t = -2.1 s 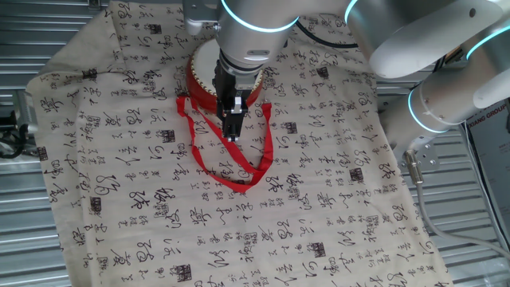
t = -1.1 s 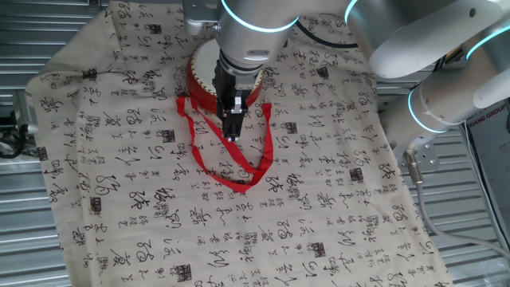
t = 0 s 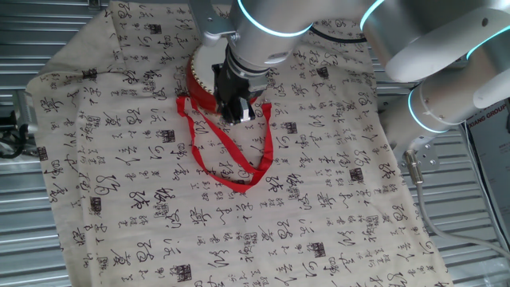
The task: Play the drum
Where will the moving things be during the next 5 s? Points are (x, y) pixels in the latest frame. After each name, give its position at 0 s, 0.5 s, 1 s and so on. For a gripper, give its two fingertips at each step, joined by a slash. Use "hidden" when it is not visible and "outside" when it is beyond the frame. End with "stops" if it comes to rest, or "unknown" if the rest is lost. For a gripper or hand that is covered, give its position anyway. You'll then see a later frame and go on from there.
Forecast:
gripper: (225, 123)/(220, 108) (222, 116)/(222, 116) (223, 116)/(223, 116) (223, 116)/(223, 116) (224, 116)/(224, 116) (225, 116)/(225, 116) (228, 129)/(228, 129) (234, 130)/(234, 130) stops

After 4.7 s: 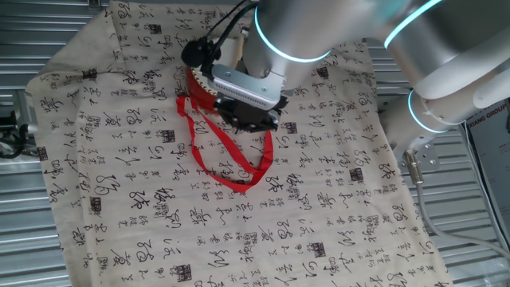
gripper: (236, 130)/(236, 130) (240, 131)/(234, 129) (242, 132)/(234, 129) (238, 133)/(230, 130) (243, 135)/(225, 128) (245, 135)/(228, 128) (244, 135)/(227, 129) (245, 135)/(228, 128) (245, 134)/(228, 128) (245, 134)/(228, 128) (241, 133)/(232, 130)

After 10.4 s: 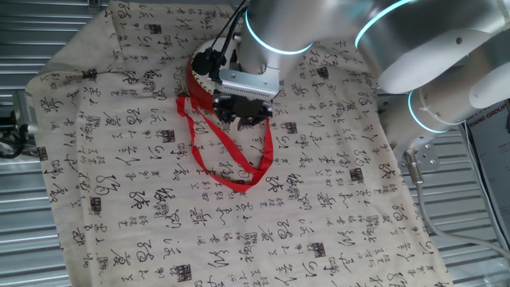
gripper: (237, 127)/(228, 126) (237, 126)/(228, 125) (234, 127)/(225, 126) (240, 126)/(219, 124) (240, 123)/(222, 121) (239, 123)/(222, 121) (239, 122)/(222, 120) (239, 120)/(222, 118) (239, 118)/(222, 116) stops

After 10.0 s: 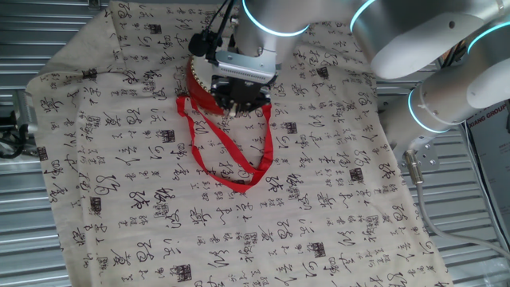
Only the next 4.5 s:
wooden drumstick: (240, 72) (239, 77) (237, 82) (238, 83) (237, 86) (237, 88) (238, 90) stops
gripper: (234, 114)/(229, 113) (233, 120)/(227, 119) (230, 126)/(224, 124) (230, 126)/(224, 124) (227, 130)/(221, 129) (228, 130)/(223, 129) (227, 134)/(222, 132) stops

